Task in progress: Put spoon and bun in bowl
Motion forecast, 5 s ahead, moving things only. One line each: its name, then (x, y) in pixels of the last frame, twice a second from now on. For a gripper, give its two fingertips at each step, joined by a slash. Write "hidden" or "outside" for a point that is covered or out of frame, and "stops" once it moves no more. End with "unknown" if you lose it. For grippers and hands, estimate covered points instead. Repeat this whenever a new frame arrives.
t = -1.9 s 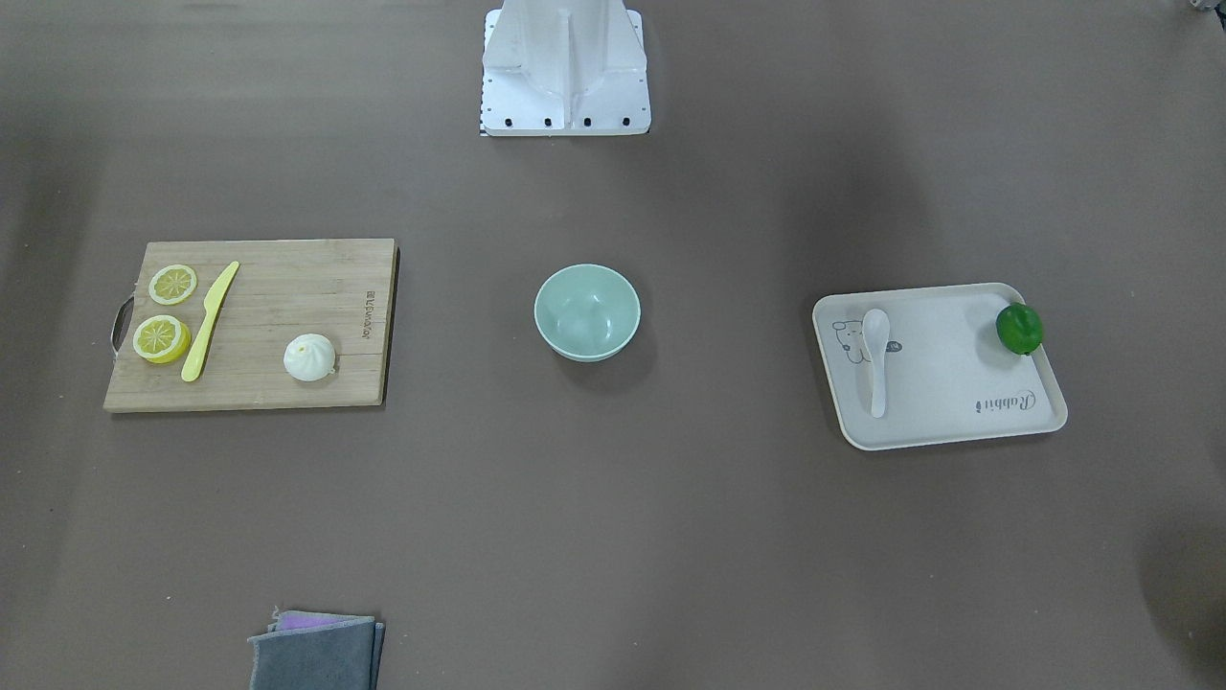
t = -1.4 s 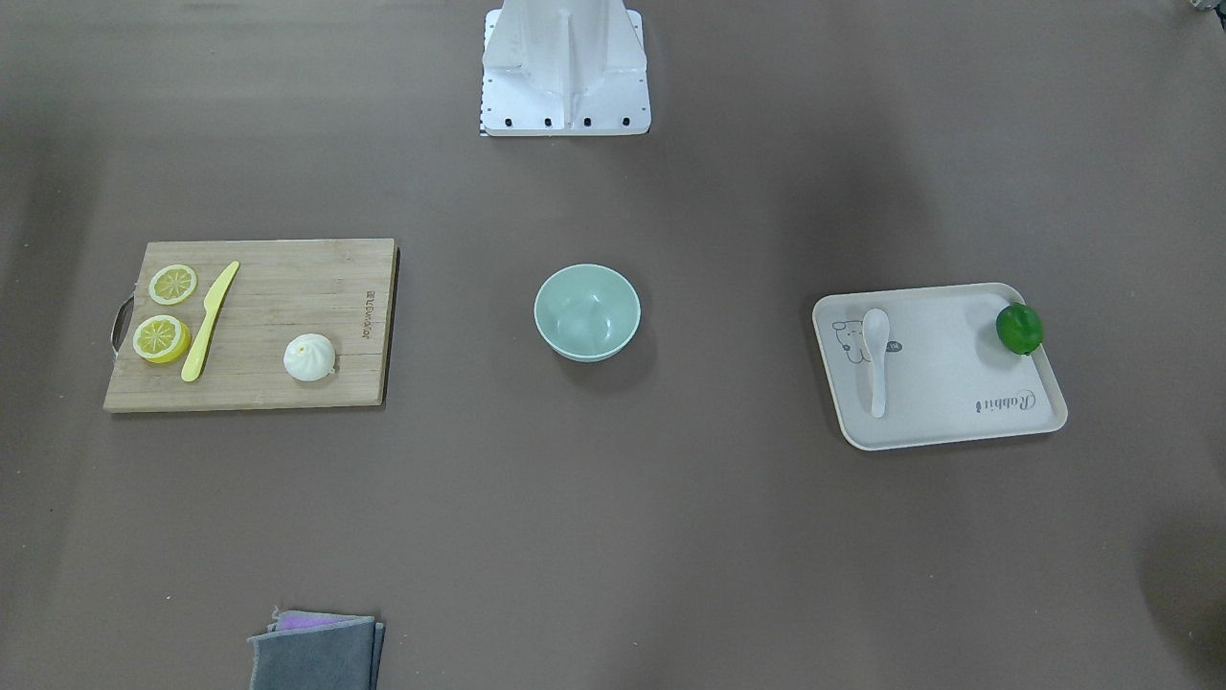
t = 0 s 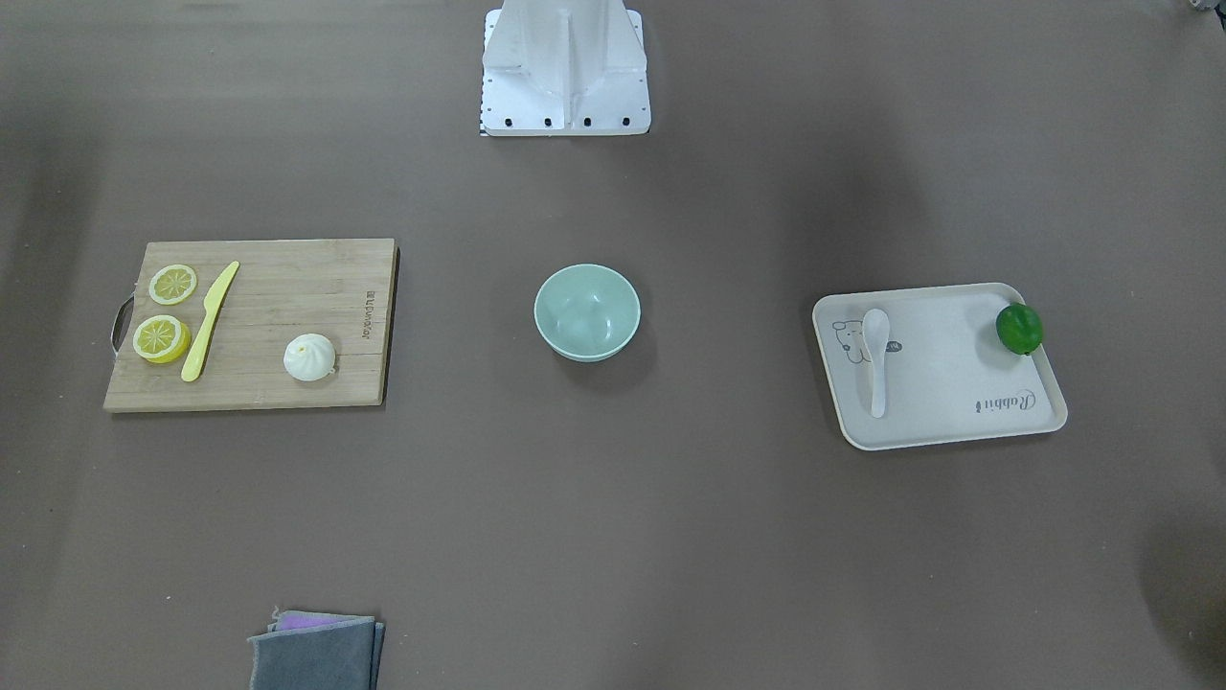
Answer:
white bun: (310, 357) (310, 357) (310, 357) (310, 357) (310, 357) (310, 357) (310, 357) (320, 357) (369, 348) (499, 321) (581, 312)
robot's left gripper: outside outside outside outside/(1224, 212) (1187, 286)/(1111, 279) (1082, 335)/(1007, 330) (1061, 338)/(987, 333) stops
robot's right gripper: outside outside outside outside (182, 302)/(109, 313) (308, 346)/(244, 355) (329, 351)/(275, 358) (322, 351)/(305, 353) (400, 344)/(392, 345) (540, 301)/(534, 302) (586, 297)/(566, 299)

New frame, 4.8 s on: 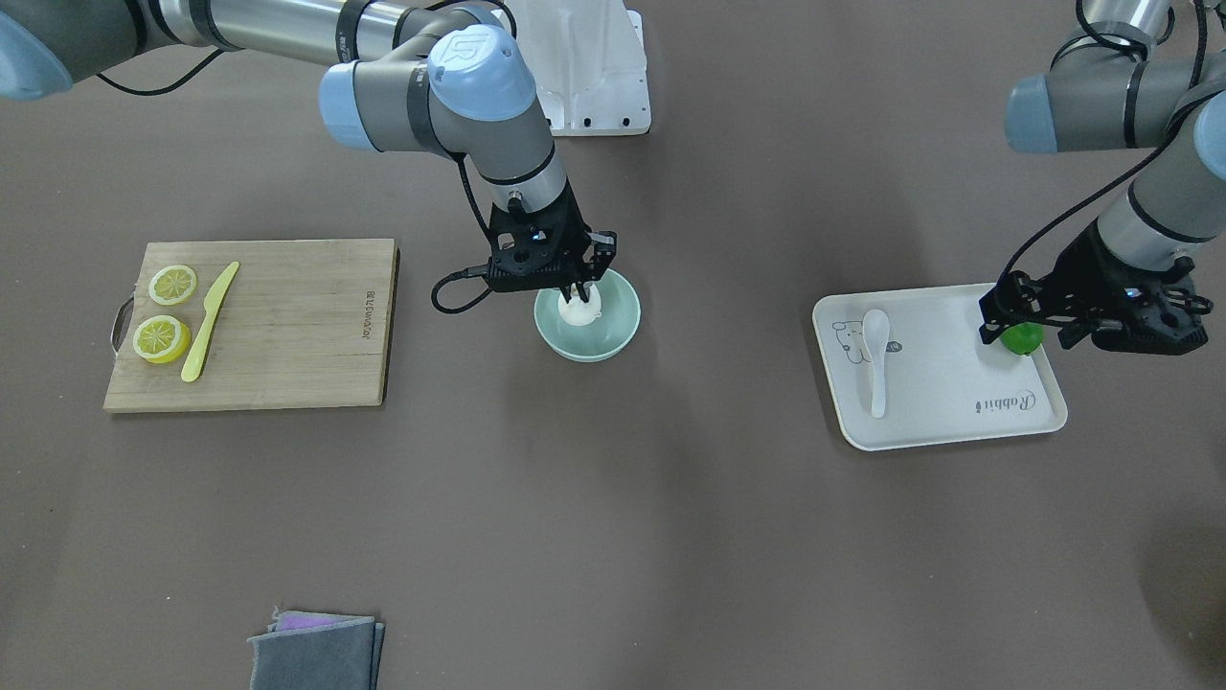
white spoon: (875, 357) (875, 357) (875, 357) (875, 357) (875, 357) (873, 359) (839, 359) (724, 336) (613, 315) stops
robot's left gripper: (1061, 341)/(987, 336) (991, 340)/(923, 339) (917, 357)/(859, 355) (899, 367)/(859, 362) (891, 370)/(858, 366) (885, 373)/(860, 369) (831, 370)/(826, 369) (684, 339)/(679, 339) (605, 313)/(600, 312) (624, 328)/(600, 323) (799, 343)/(726, 326)
robot's right gripper: (578, 297)/(569, 298) (590, 294)/(536, 300) (500, 287)/(430, 296) (466, 277)/(396, 287) (454, 275)/(383, 285) (448, 274)/(377, 284) (426, 279)/(355, 288) (352, 280)/(279, 291) (302, 287)/(228, 298) (285, 281)/(210, 292) (222, 284)/(144, 295)

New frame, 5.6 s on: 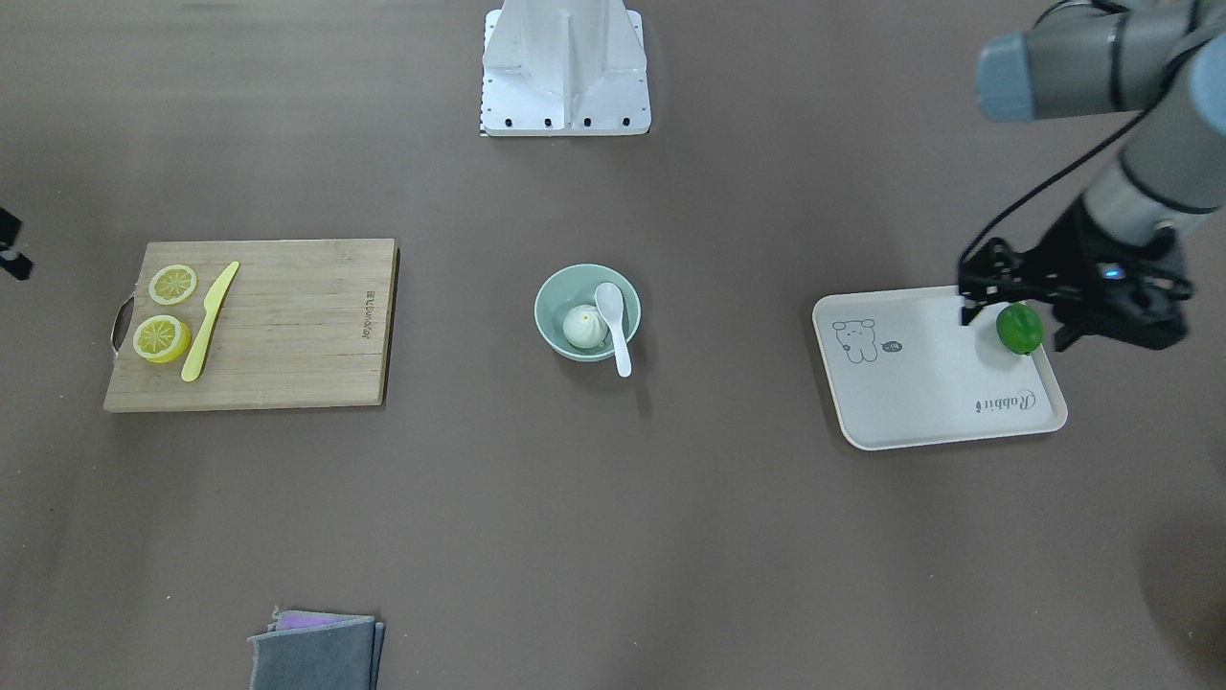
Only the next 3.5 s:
robot's left gripper: (1164, 324)/(1075, 300) outside outside outside outside stops

